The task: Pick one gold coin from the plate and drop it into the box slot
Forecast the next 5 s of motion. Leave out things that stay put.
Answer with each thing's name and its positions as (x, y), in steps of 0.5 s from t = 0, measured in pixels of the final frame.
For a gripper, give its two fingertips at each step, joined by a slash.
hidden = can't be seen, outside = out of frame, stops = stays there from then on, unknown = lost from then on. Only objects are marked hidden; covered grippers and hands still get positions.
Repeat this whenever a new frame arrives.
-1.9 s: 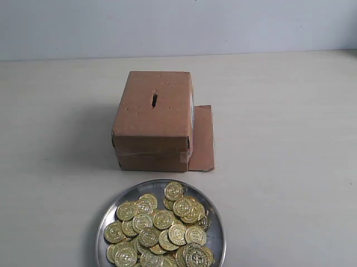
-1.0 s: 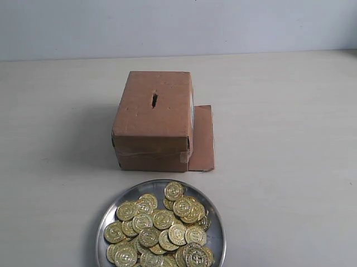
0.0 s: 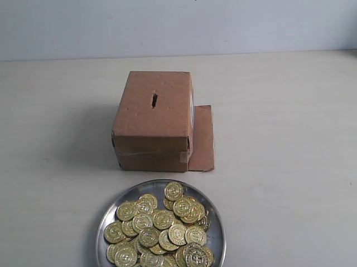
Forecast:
robot's right gripper: outside outside outside (342, 102)/(342, 102) (269, 147)/(269, 147) (217, 195)/(217, 195) (194, 248)/(195, 247) outside/(204, 245) outside/(203, 241) outside/(205, 234) outside/(202, 234)

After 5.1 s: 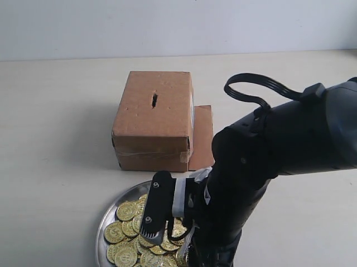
gold coin: hidden hidden hidden hidden hidden hidden hidden (151, 199) (151, 187) stops
robot's right gripper: outside/(200, 236) outside/(196, 235) outside/(198, 241) outside/(199, 242) outside/(199, 243) (190, 260)/(195, 234) (166, 246)/(176, 222) (147, 214)/(161, 190) (146, 205)/(160, 179) stops

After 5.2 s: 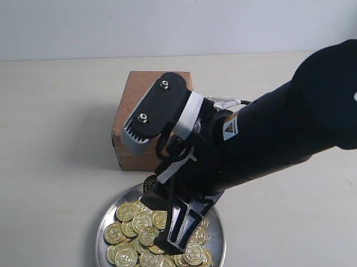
gold coin: (151, 184) (151, 172) (160, 173) (164, 172) (165, 172) (167, 172) (167, 172) (166, 171) (166, 171) stops
robot's left gripper: outside (62, 66)/(62, 66) (101, 141)/(112, 137) (129, 172)/(141, 168) (145, 169)/(159, 168) (157, 177)/(173, 175) (159, 177)/(177, 176) (163, 170)/(180, 168) (166, 173)/(177, 172) (171, 172)/(171, 172) (171, 172)/(171, 172)
robot's right gripper: (146, 203)/(160, 176) (145, 193)/(159, 164) (159, 193)/(168, 162) (159, 193)/(169, 162) (161, 192)/(170, 161) (162, 191)/(170, 161) (164, 192)/(172, 161) (162, 190)/(170, 160) (162, 190)/(170, 159) (163, 185)/(169, 163) (161, 191)/(170, 157)

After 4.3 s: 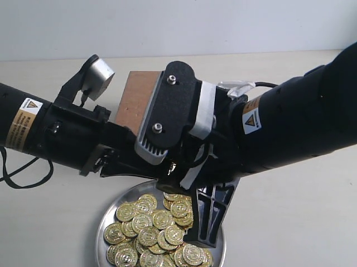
gold coin: (166, 170) (164, 170) (162, 170) (148, 75) (133, 76) (138, 61) (144, 59) (156, 64) (165, 63) hidden (137, 59)
robot's left gripper: (170, 173)/(173, 172) (171, 172)/(171, 172) (168, 167)/(168, 167) (150, 70)/(151, 70) (134, 73)/(135, 72) (138, 49)/(139, 48) (144, 52)/(145, 52) (158, 59)/(159, 59) (170, 61)/(171, 61) (166, 35)/(167, 35) (140, 53)/(141, 53)
robot's right gripper: (162, 190)/(170, 159) (163, 185)/(169, 163) (159, 191)/(176, 142) (208, 187)/(208, 187) (209, 189)/(209, 189) stops

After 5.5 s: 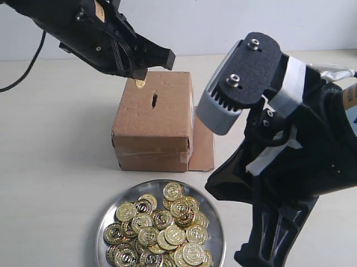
gold coin: (140, 81) (156, 85) (151, 93) (153, 98) (152, 102) hidden hidden hidden hidden hidden hidden
slotted cardboard box: (158, 121) (158, 121) (158, 121) (158, 121) (157, 122) (140, 120) stops
robot's left gripper: (144, 75)/(145, 76) (158, 81)/(159, 81) (150, 90)/(151, 91) (153, 93)/(154, 93) (154, 99)/(155, 99) (128, 69)/(180, 72) (113, 30)/(114, 30) (62, 11)/(62, 11) (43, 63)/(43, 63) (8, 50)/(8, 50) (0, 62)/(1, 62)
robot's right gripper: (210, 190)/(210, 190) (210, 190)/(210, 190) (210, 191)/(210, 191) (210, 191)/(210, 191) (210, 191)/(210, 191) (210, 191)/(210, 191) (210, 191)/(210, 191) (210, 191)/(210, 191) (248, 130)/(249, 129) (356, 44)/(356, 44) outside

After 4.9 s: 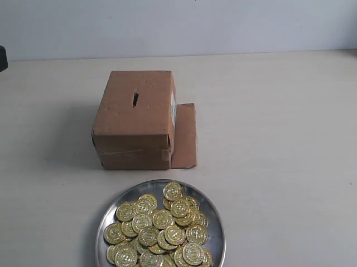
robot's left gripper: (7, 58)/(7, 58) outside outside outside outside outside outside stops

